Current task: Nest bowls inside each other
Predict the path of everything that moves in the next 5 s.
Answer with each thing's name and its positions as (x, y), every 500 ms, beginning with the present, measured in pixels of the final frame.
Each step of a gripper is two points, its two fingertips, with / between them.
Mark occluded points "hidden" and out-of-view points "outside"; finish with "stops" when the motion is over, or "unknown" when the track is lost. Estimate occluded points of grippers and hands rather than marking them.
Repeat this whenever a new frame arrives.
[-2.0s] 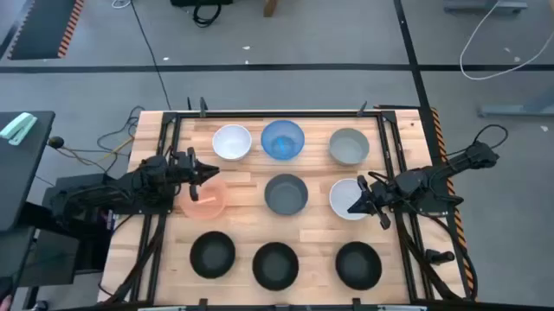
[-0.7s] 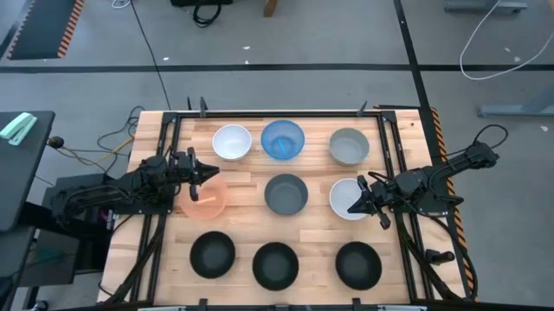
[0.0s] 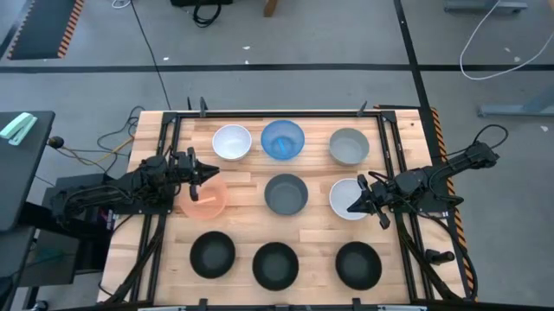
robot's left gripper: (219, 169)/(220, 172) (216, 161)/(216, 162) (203, 152)/(203, 153) (210, 148)/(210, 151) (211, 153)/(211, 157) (212, 156)/(211, 160) stops
robot's right gripper: (347, 210)/(347, 209) (346, 177)/(346, 176) (359, 154)/(359, 154) (361, 165)/(362, 165) (363, 226)/(364, 226) (366, 252)/(367, 251) (367, 247)/(367, 247) (367, 249)/(367, 249) (371, 247)/(372, 245) (371, 247)/(375, 244) (367, 251)/(371, 248)

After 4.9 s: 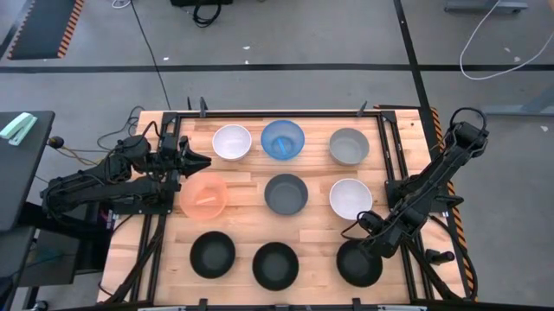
black bowl: (359, 263) (355, 254) (352, 241) (352, 213) (351, 199) (351, 194) (350, 199) stops
robot's right gripper: (368, 251)/(372, 248) (365, 244)/(366, 243) (366, 234)/(366, 234) (368, 200)/(369, 199) (360, 176)/(361, 176) (361, 187)/(361, 187) (362, 192)/(362, 192) (360, 193)/(361, 192) (358, 192)/(359, 191) (362, 194)/(365, 192) (361, 194)/(366, 191)

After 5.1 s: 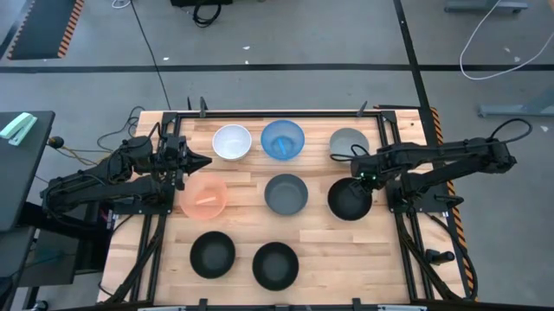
robot's right gripper: (361, 191)/(366, 188) (371, 185)/(377, 182) (367, 182)/(368, 182) (367, 182)/(367, 182) (364, 185)/(364, 185) (363, 189)/(365, 188) (364, 189)/(369, 186) (362, 192)/(370, 188) (357, 199)/(363, 194) (355, 196)/(357, 195) (350, 189)/(351, 188)

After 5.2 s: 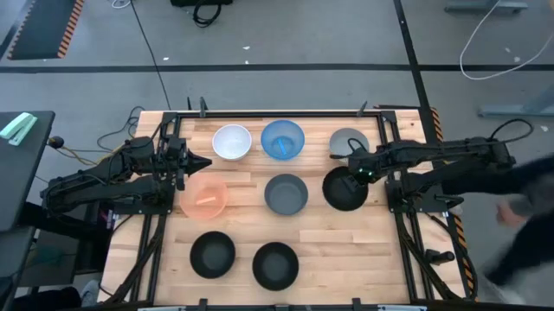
black bowl: (345, 188) (354, 156) (354, 140) (350, 139) (347, 140) stops
white bowl: (345, 190) (352, 158) (352, 143) (349, 142) (346, 143) stops
robot's right gripper: (355, 179)/(356, 178) (364, 145)/(365, 145) (363, 136)/(365, 136) (361, 136)/(362, 135) (359, 138)/(361, 138) (354, 144)/(355, 144) (355, 144)/(357, 144) (354, 145)/(359, 144) (361, 140)/(366, 139) (363, 154)/(369, 153) (342, 175)/(345, 174)

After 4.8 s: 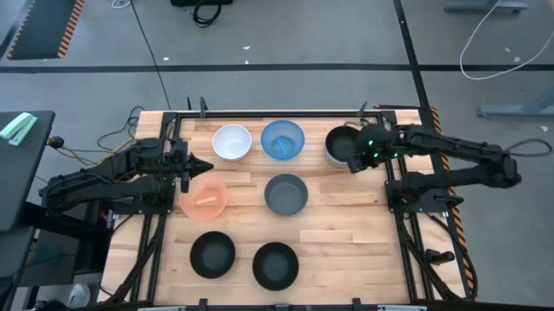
white bowl: (232, 142) (232, 142) (232, 142) (232, 142) (232, 142) (232, 142) (231, 142) (227, 140) (225, 138) (234, 139) (237, 162)
robot's left gripper: (214, 167)/(215, 167) (221, 162)/(221, 163) (218, 151)/(219, 153) (225, 157)/(226, 160) (231, 153)/(232, 157) (231, 154)/(232, 158) (231, 160)/(232, 164) (231, 156)/(232, 159) (231, 156)/(231, 157) (244, 160)/(244, 160) (245, 188)/(245, 188)
robot's right gripper: (350, 166)/(354, 165) (334, 183)/(336, 182) (332, 189)/(333, 188) (332, 191)/(334, 190) (333, 194)/(334, 193) (332, 194)/(334, 193) (332, 194)/(334, 192) (332, 194)/(334, 192) (332, 192)/(334, 191) (334, 192)/(336, 191) (339, 192)/(341, 190)

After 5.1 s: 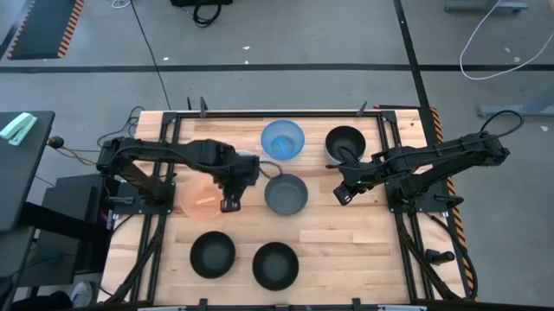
white bowl: (237, 168) (220, 176) (205, 189) (208, 196) (220, 189) (231, 182) (239, 178) stops
translucent pink bowl: (203, 196) (203, 196) (203, 196) (208, 196) (219, 190) (231, 183) (238, 179) stops
robot's left gripper: (239, 192)/(239, 193) (223, 199)/(223, 200) (219, 210)/(219, 211) (220, 213)/(221, 213) (240, 201)/(240, 201) (248, 188)/(248, 189) (255, 192)/(256, 193) (254, 194)/(255, 196) (252, 196)/(254, 199) (248, 197)/(250, 201) (249, 201)/(251, 205)

